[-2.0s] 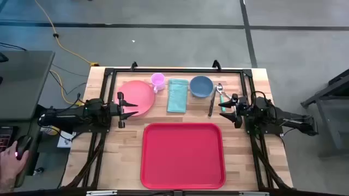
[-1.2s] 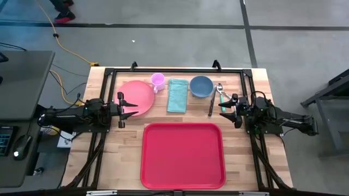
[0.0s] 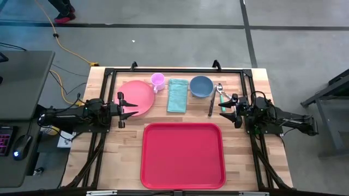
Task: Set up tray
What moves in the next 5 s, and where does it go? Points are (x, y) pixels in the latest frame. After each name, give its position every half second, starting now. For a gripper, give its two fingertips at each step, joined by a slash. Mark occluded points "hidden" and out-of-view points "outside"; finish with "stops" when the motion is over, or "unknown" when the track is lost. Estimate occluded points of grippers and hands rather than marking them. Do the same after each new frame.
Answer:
robot's left gripper: (138, 106)/(138, 113) (138, 106)/(138, 112) (138, 109)/(138, 115) (138, 107)/(138, 114) (138, 108)/(138, 115) (127, 90)/(129, 97) (124, 71)/(127, 78) (125, 67)/(126, 74) (140, 62)/(139, 72) (148, 69)/(144, 78) (156, 76)/(152, 84)
robot's right gripper: (219, 113)/(218, 105) (219, 113)/(218, 105) (219, 113)/(218, 105) (219, 110)/(219, 102) (220, 109)/(220, 100) (223, 97)/(226, 87) (214, 90)/(217, 80) (223, 80)/(229, 71) (225, 84)/(231, 75) stops

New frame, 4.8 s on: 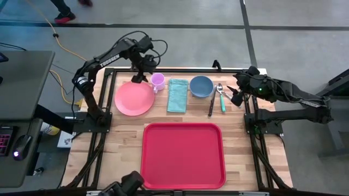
light purple mug: (158, 82) (158, 82) (158, 82) (158, 82) (158, 82) (158, 82) (158, 82) (157, 82) (157, 83) (162, 85) (175, 96)
robot's left gripper: (152, 75)/(148, 83) (157, 70)/(156, 79) (154, 73)/(156, 81) (150, 69)/(155, 76) (152, 71)/(157, 78) (151, 70)/(156, 76) (152, 71)/(155, 75) (153, 76)/(156, 80) (156, 80)/(156, 81) (160, 77)/(160, 77) (179, 88)/(179, 88)

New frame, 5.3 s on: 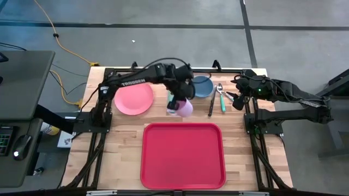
light purple mug: (184, 108) (191, 123) (191, 126) (192, 130) (190, 132) (185, 133) stops
robot's left gripper: (187, 102)/(187, 102) (195, 117)/(194, 117) (200, 115)/(200, 116) (202, 122)/(201, 122) (197, 131)/(196, 131) (191, 129)/(191, 130) (189, 131)/(189, 131) (192, 130)/(189, 132) (193, 128)/(187, 133) (193, 123)/(188, 129) (184, 85)/(181, 92)
robot's right gripper: (226, 92)/(230, 82) (226, 92)/(231, 82) (227, 90)/(232, 81) (230, 88)/(236, 79) (233, 88)/(238, 79) (232, 90)/(237, 80) stops

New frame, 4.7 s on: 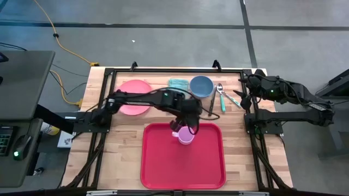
robot's left gripper: (193, 110)/(188, 117) (168, 72)/(167, 77) (144, 58)/(144, 63) (131, 60)/(132, 65) (127, 65)/(128, 70) stops
robot's right gripper: (232, 91)/(237, 81) (232, 92)/(237, 83) (220, 101)/(222, 91) (207, 111)/(207, 100) (199, 130)/(198, 119) (196, 137)/(193, 127) (198, 142)/(193, 133) (193, 144)/(188, 135) (192, 145)/(187, 136) (191, 142)/(189, 140) (193, 141)/(193, 141)

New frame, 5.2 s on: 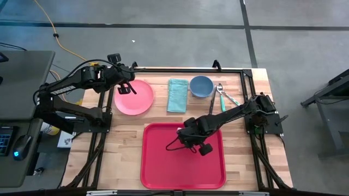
light purple mug: (189, 136) (197, 135) (204, 135) (209, 134) stops
robot's right gripper: (195, 140)/(195, 140) (204, 141)/(204, 141) (209, 140)/(209, 140) (213, 140)/(213, 140) (213, 138)/(213, 138) (215, 139)/(215, 139) (213, 140)/(213, 140) (212, 139)/(212, 139) (213, 140)/(213, 140) (212, 142)/(212, 139) (212, 142)/(210, 133)

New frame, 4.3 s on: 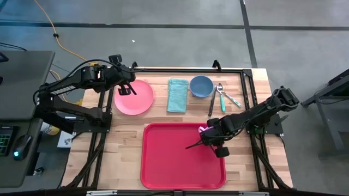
robot's left gripper: (129, 68)/(130, 72) (129, 68)/(130, 72) (129, 68)/(130, 73) (126, 69)/(127, 73) (115, 66)/(117, 71) (117, 79)/(118, 83) (130, 96)/(130, 100) (134, 105)/(134, 114) (134, 105)/(135, 113) (135, 112)/(135, 119) (135, 109)/(136, 119)
robot's right gripper: (213, 142)/(213, 142) (212, 142)/(211, 135) (209, 140)/(207, 131) (205, 106)/(205, 97) (225, 89)/(228, 79) (234, 93)/(238, 84) (230, 98)/(233, 90) stops

